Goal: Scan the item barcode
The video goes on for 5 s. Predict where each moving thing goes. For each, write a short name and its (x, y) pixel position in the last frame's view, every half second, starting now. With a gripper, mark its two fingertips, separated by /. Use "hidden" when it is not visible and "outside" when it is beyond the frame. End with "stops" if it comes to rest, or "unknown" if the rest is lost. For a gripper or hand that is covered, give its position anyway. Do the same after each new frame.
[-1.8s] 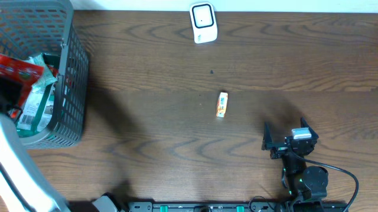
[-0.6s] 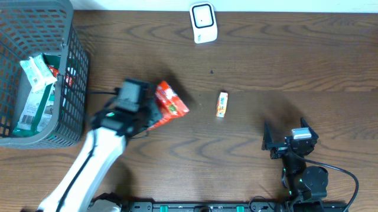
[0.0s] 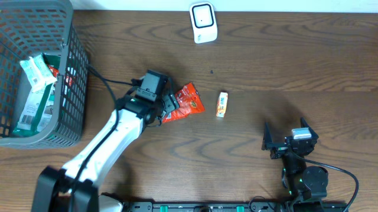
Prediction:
robot's left gripper: (154, 109)/(173, 100) (167, 106)/(168, 105) (163, 118)/(164, 117) (163, 103)/(165, 103) (163, 112)/(165, 112) (149, 111)/(155, 109) (145, 110)/(150, 109) (139, 111)/(140, 111) (134, 110)/(136, 110) (136, 111)/(139, 110) (131, 111)/(139, 109)
robot's right gripper: (267, 123)/(299, 119) (267, 123)/(299, 119) (267, 123)/(299, 119) (267, 123)/(299, 119) (267, 123)/(299, 119) (267, 123)/(299, 119) (265, 123)/(298, 118) (267, 126)/(300, 121) (273, 103)/(308, 99) (246, 88)/(274, 89) (220, 92)/(243, 93)

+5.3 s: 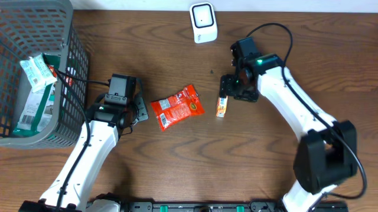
small orange box: (222, 104) (222, 104) (222, 104) (222, 104) (224, 104) (253, 104) (277, 102) (283, 101) stops
robot's right gripper: (221, 93)/(240, 97) (215, 100)/(231, 103) (210, 101)/(236, 104) (217, 104)/(228, 105) (222, 104)/(227, 104) (253, 103)/(256, 103) (280, 101)/(282, 101) (280, 101)/(288, 101) (276, 102)/(292, 102) (272, 78)/(289, 78) (195, 76)/(210, 71)

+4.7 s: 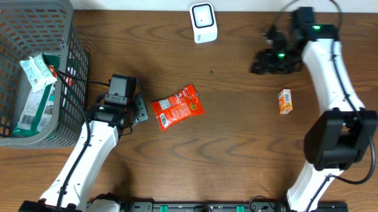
red snack bag: (178, 107) (178, 107) (180, 108) (188, 114) (189, 115) (190, 117) (190, 118) (212, 110) (241, 108) (255, 116) (254, 117)
robot's right gripper: (247, 70)/(262, 70) (172, 87)/(187, 79) (165, 102)/(178, 95) (194, 110)/(206, 106) (192, 119)/(205, 109) (183, 117)/(191, 104) (187, 118)/(190, 113) (214, 107)/(214, 107) (239, 108)/(239, 108) (250, 114)/(253, 114) (247, 107)/(255, 107)

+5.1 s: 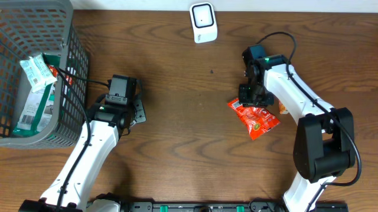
red snack bag: (254, 117) (252, 115) (251, 113) (250, 112) (252, 110) (256, 109) stops
robot's left gripper: (123, 113)/(137, 110) (123, 113)/(137, 111) (123, 113)/(137, 110) (123, 113)/(137, 110) (123, 113)/(137, 110) (123, 113)/(137, 110) (123, 113)/(137, 110) (123, 113)/(137, 110) (119, 114)/(142, 109) (133, 113)/(134, 112) (151, 114)/(152, 114)
robot's right gripper: (246, 105)/(254, 106) (242, 99)/(249, 99) (235, 99)/(257, 97) (217, 111)/(220, 110) (223, 107)/(226, 105) (232, 98)/(240, 96) (226, 101)/(239, 98) (238, 84)/(264, 81) (289, 79)/(319, 86) stops

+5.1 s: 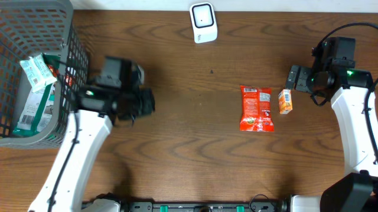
slim red sachet: (59, 75) (59, 75) (59, 75) (59, 75) (59, 75) (59, 75) (60, 77) hidden hidden hidden (164, 89)
pale green packet: (38, 72) hidden (38, 72) (38, 72) (38, 72) (38, 72) hidden hidden hidden hidden (32, 80)
robot's left gripper: (151, 103)/(152, 103) (86, 30)/(88, 29) (28, 36)/(40, 29) (13, 56)/(33, 40) (24, 73)/(38, 56) (44, 80)/(56, 64) (58, 83)/(64, 76) (62, 83)/(63, 83) (20, 63)/(21, 62) (82, 70)/(83, 70) (174, 97)/(175, 97)

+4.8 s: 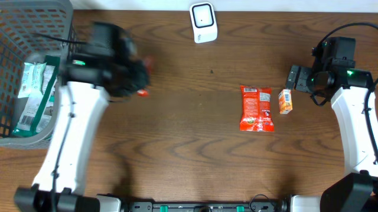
slim red sachet: (145, 77) (193, 107) (202, 115) (201, 115) (202, 113) (204, 112) (204, 112) (204, 112) (212, 111) (219, 110) (219, 110)
robot's left gripper: (143, 81)/(144, 81) (193, 113)/(194, 114) (193, 114)/(208, 117) (197, 120)/(203, 121) (200, 119)/(202, 119) (203, 115)/(213, 117) (193, 112)/(202, 113) (199, 115)/(205, 115) (211, 115)/(217, 114) (215, 115)/(221, 115) (206, 104)/(214, 105)

